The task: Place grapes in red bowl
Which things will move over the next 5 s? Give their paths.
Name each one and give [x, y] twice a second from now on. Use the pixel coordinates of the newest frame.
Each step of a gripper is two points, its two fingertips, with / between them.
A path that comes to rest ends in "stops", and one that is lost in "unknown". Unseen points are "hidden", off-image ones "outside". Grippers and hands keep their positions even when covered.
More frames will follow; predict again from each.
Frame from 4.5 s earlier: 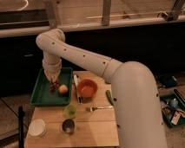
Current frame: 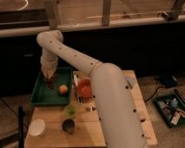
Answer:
bunch of dark red grapes: [50, 81] [55, 82] [63, 80] [71, 81] [80, 83] [86, 85] [89, 87] [91, 88] [91, 87] [92, 86] [93, 91]
robot's right gripper: [48, 79]/[46, 78] [55, 78]/[54, 77] [63, 77]/[62, 76] [70, 78]/[69, 77] [79, 80]/[78, 80] [87, 83]/[86, 82] [89, 86]/[88, 85] [90, 86]/[90, 85] [94, 88]/[88, 82] [97, 88]/[85, 76] [97, 87]/[85, 75]

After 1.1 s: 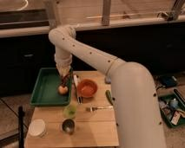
bunch of dark red grapes: [65, 80] [73, 82] [81, 84] [86, 86] [89, 88] [91, 88] [91, 87] [92, 86] [93, 91] stops
robot's right gripper: [64, 77]/[63, 76] [72, 78]/[71, 78] [80, 81]/[79, 80] [87, 84]/[86, 83] [89, 86]/[88, 85] [90, 86]/[90, 85] [94, 89]/[88, 81] [97, 88]/[86, 75] [97, 87]/[85, 75] [96, 87]/[84, 76] [96, 87]/[84, 75]

